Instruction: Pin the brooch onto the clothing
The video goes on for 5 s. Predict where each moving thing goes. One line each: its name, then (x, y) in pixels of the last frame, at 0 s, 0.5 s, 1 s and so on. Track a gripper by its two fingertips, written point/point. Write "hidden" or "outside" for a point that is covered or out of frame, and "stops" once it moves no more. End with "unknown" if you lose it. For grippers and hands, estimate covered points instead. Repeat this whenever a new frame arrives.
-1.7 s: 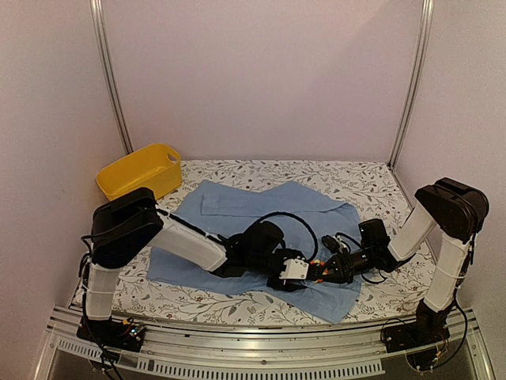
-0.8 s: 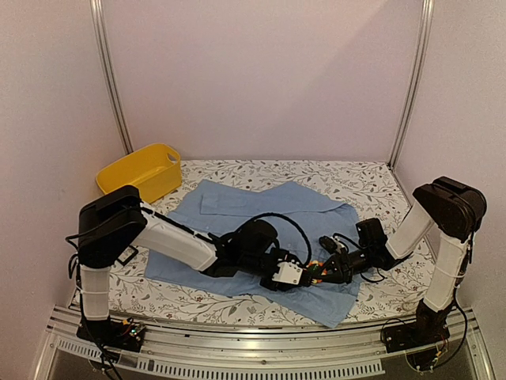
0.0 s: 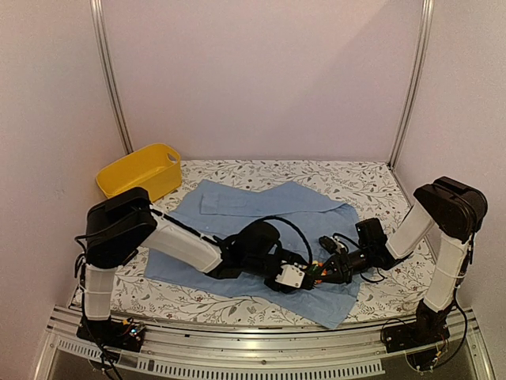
robot's left gripper: (311, 267)/(304, 287) (314, 265)/(308, 285) (310, 268)/(309, 281) (309, 264)/(309, 281) (310, 252)/(312, 267) (301, 251)/(301, 269) (301, 257)/(294, 283) (303, 263)/(298, 288) (308, 265)/(306, 283) (310, 269)/(308, 281) (312, 268)/(311, 275)

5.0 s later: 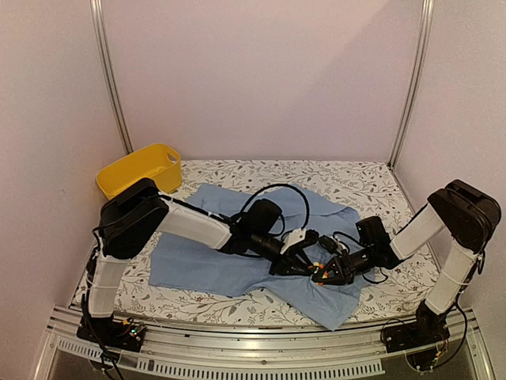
flower brooch: (317, 273) (317, 271) (317, 269) (317, 265) (315, 255) (314, 241) (316, 243) (316, 242) stops
robot's left gripper: (312, 268)/(311, 275) (312, 262)/(310, 275) (311, 266)/(310, 268) (309, 265)/(309, 266) (306, 255)/(306, 255) (305, 241)/(305, 241) stops
robot's right gripper: (314, 280)/(314, 281) (314, 277)/(314, 278) (314, 277)/(314, 277) (313, 273)/(313, 275) (316, 258)/(319, 259) (319, 247)/(320, 240) (316, 255)/(316, 247) (314, 254)/(315, 246) (309, 250)/(310, 244) (309, 247)/(309, 244) (308, 244)/(309, 242)

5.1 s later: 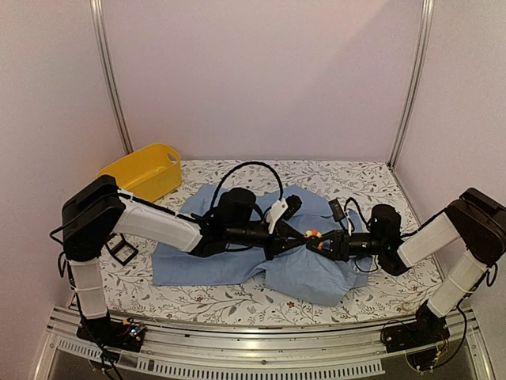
flower brooch: (313, 240) (314, 239) (313, 238) (313, 238) (314, 239) (315, 241) (312, 248) (308, 276) (307, 284) (328, 267) (335, 252)
blue shirt: (268, 241) (268, 241) (268, 241) (268, 241) (268, 241) (268, 241) (267, 243) (268, 249) (268, 250) (275, 241) (278, 231)
robot's left gripper: (306, 241)/(306, 241) (306, 240)/(306, 241) (306, 240)/(306, 240) (306, 241)/(306, 241) (306, 241)/(306, 241) (307, 242)/(307, 242) (303, 248)/(303, 248) (302, 277)/(300, 292) (298, 290)/(293, 313) (214, 211)/(229, 215) (208, 202)/(223, 202)
robot's right gripper: (308, 244)/(309, 243) (312, 242)/(313, 241) (313, 241)/(314, 240) (312, 242)/(313, 240) (312, 243)/(313, 241) (318, 249)/(318, 244) (328, 231)/(332, 230) (335, 232)/(345, 234) (335, 225)/(348, 228) (338, 205)/(351, 205) (337, 184)/(349, 183)

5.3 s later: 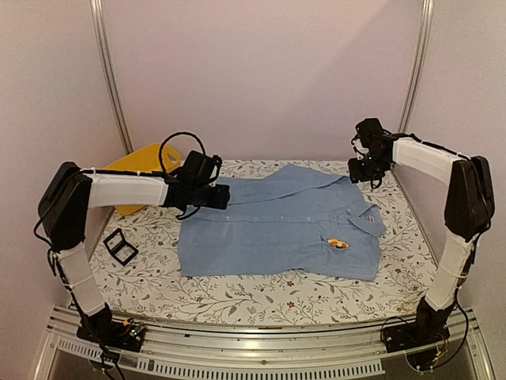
flower brooch: (338, 243) (338, 243) (338, 243) (336, 255) (330, 270) (325, 278) (322, 273) (316, 263) stops
blue shirt: (280, 226) (280, 226) (280, 225) (281, 231) (278, 242) (274, 249) (271, 246) (265, 239) stops
robot's left gripper: (210, 195)/(228, 198) (178, 263)/(203, 261) (199, 259)/(200, 259) (189, 249)/(189, 249) (177, 278)/(178, 278) (177, 276)/(177, 276) (176, 276)/(176, 276) (176, 269)/(176, 269) (170, 273)/(171, 273) (154, 245)/(180, 240) (120, 219)/(150, 211)
robot's right gripper: (349, 179)/(363, 177) (321, 272)/(341, 264) (326, 273)/(327, 273) (330, 258)/(330, 258) (322, 316)/(332, 312) (316, 247)/(321, 246) (324, 272)/(326, 271) (324, 247)/(330, 246) (363, 207)/(377, 209) (383, 200)/(410, 209) (396, 203)/(421, 214)

